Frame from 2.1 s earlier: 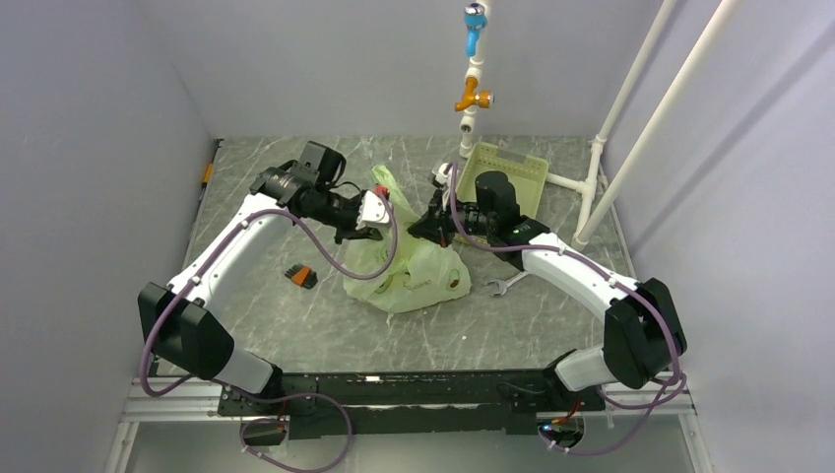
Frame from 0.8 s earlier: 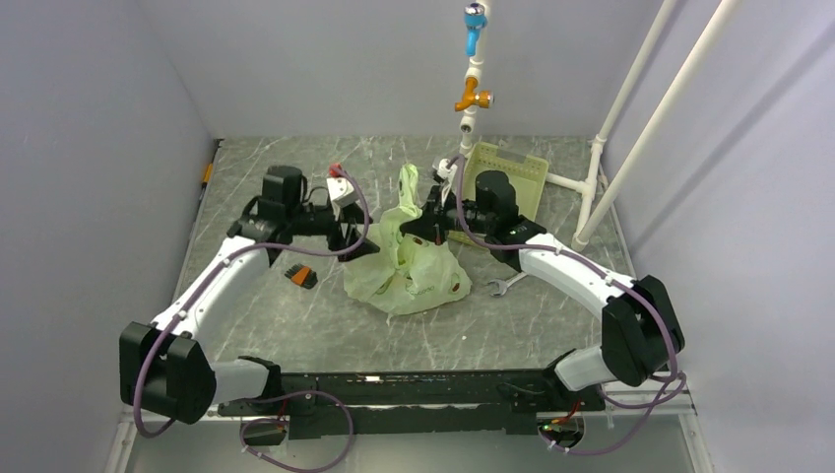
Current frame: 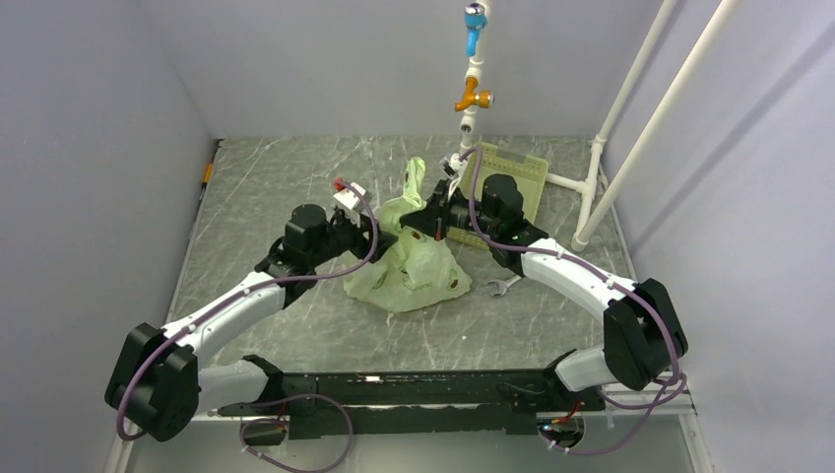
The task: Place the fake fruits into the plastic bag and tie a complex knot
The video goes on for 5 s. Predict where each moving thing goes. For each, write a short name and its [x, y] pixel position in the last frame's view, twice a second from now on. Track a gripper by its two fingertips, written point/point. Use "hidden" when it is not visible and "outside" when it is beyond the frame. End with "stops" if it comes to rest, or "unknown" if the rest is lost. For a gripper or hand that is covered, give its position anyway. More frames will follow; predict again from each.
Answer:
robot's left gripper: [378, 222]/[396, 236] [385, 231]/[385, 231] [376, 213]/[392, 249] [396, 210]/[401, 228] [403, 233]/[403, 235] [397, 222]/[398, 224] [400, 223]/[401, 226] [397, 227]/[398, 230] [392, 230]/[393, 234] [399, 227]/[399, 232] [395, 236]/[395, 241]
robot's right gripper: [400, 218]/[400, 218] [408, 233]/[408, 233] [410, 239]/[410, 239] [410, 246]/[410, 240] [408, 259]/[411, 229] [406, 256]/[410, 227] [401, 250]/[406, 224] [401, 252]/[406, 227] [398, 244]/[406, 225] [396, 237]/[407, 220] [402, 229]/[409, 214]

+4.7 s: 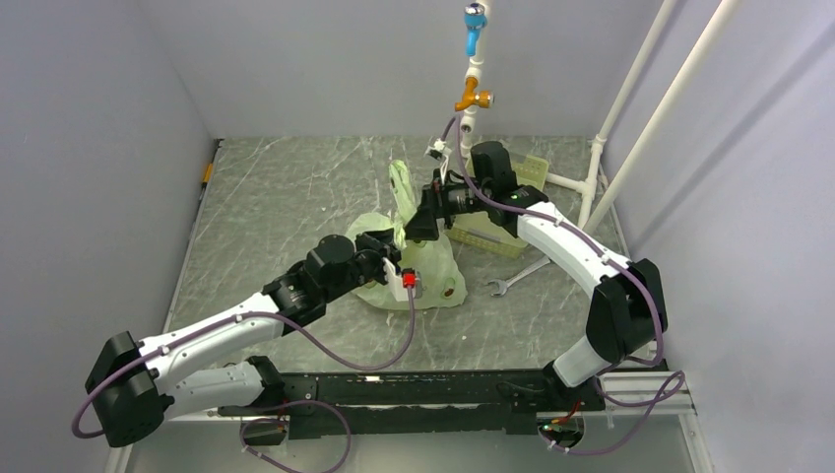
robot's left gripper: [398, 230]/[399, 234] [394, 236]/[395, 241] [399, 236]/[399, 241] [393, 227]/[394, 231] [395, 224]/[397, 228] [377, 219]/[384, 239] [386, 227]/[393, 249] [374, 214]/[383, 242] [373, 170]/[380, 187] [398, 187]/[401, 194] [410, 193]/[410, 196]
robot's right gripper: [400, 234]/[410, 219] [402, 231]/[408, 216] [391, 237]/[400, 218] [396, 250]/[402, 223] [393, 247]/[402, 222] [404, 241]/[405, 237] [403, 242]/[404, 238] [406, 240]/[406, 240] [402, 254]/[402, 254] [403, 263]/[402, 263] [402, 264]/[402, 264]

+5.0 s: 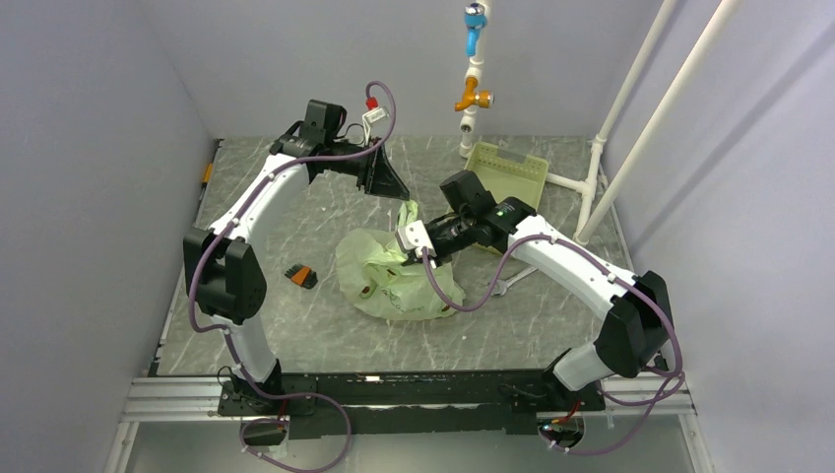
robot's left gripper: [410, 194]/[410, 197] [407, 196]/[407, 201] [416, 206]/[417, 209] [388, 203]/[388, 203] [397, 274]/[397, 274] [398, 238]/[398, 238] [389, 233]/[389, 233] [391, 240]/[391, 240] [394, 240]/[394, 240] [400, 244]/[400, 244] [400, 244]/[400, 244]
robot's right gripper: [402, 265]/[402, 264] [404, 265]/[404, 265] [407, 265]/[407, 264] [410, 240]/[410, 240] [406, 240]/[407, 240] [400, 235]/[400, 235] [363, 241]/[370, 226] [421, 206]/[426, 199] [400, 246]/[410, 232] [370, 246]/[379, 231] [405, 236]/[414, 219]

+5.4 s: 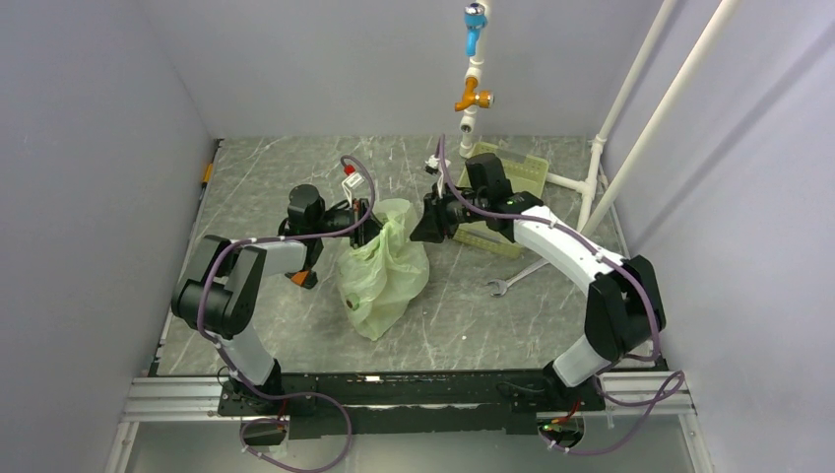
robot's left gripper: [401, 244]/[401, 244] [405, 248]/[405, 248] [405, 248]/[405, 248] [405, 245]/[405, 245] [368, 224]/[372, 234] [358, 247]/[360, 277] [375, 248]/[376, 257] [347, 232]/[347, 232] [335, 245]/[335, 245] [343, 248]/[343, 248] [345, 247]/[345, 247]
robot's right gripper: [409, 237]/[414, 232] [386, 242]/[391, 235] [400, 245]/[407, 234] [403, 242]/[404, 240] [405, 241]/[406, 241] [406, 242]/[406, 242] [406, 244]/[406, 244] [431, 238]/[431, 238] [452, 252]/[452, 252] [443, 273]/[444, 261] [438, 269]/[443, 252]

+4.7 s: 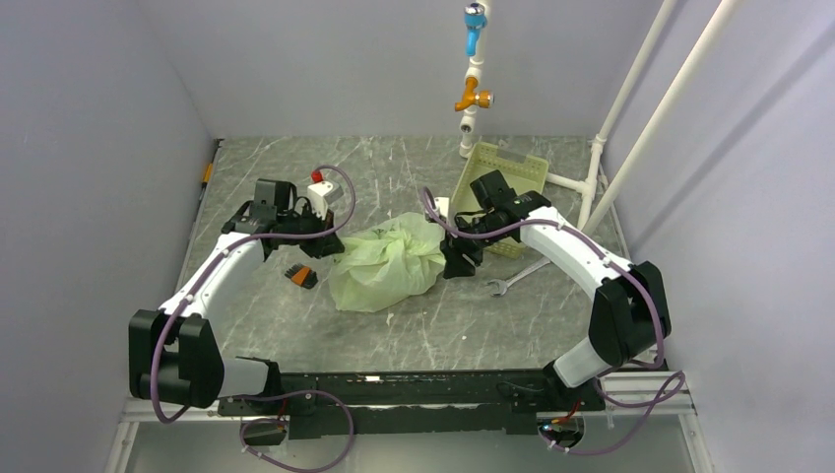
robot's left gripper: [344, 248]/[344, 248] [345, 246]/[345, 246] [330, 243]/[330, 243] [307, 244]/[307, 244] [300, 259]/[300, 259] [309, 261]/[309, 261] [307, 256]/[307, 256] [303, 268]/[303, 268] [288, 243]/[288, 243] [295, 275]/[295, 275] [296, 255]/[297, 256]
robot's right gripper: [444, 276]/[446, 260] [432, 270]/[437, 252] [446, 253]/[446, 253] [462, 250]/[462, 249] [464, 255]/[464, 255] [473, 256]/[473, 256] [475, 262]/[475, 262] [474, 269]/[474, 269] [462, 237]/[462, 237] [461, 271]/[461, 270] [461, 257]/[463, 247]

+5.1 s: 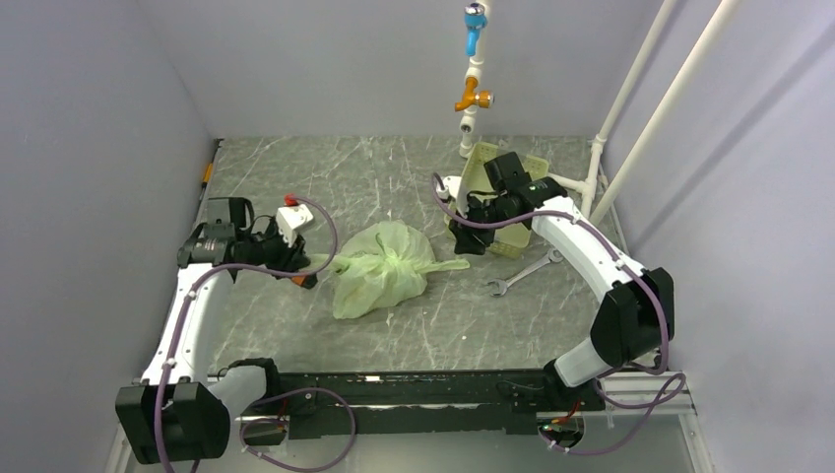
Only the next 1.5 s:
robot's left gripper: [305, 253]/[310, 262] [308, 228]/[328, 257] [264, 183]/[293, 191] [248, 243]/[280, 245]
robot's right gripper: [455, 252]/[459, 237] [438, 234]/[451, 204] [500, 174]/[528, 164] [518, 231]/[549, 224]

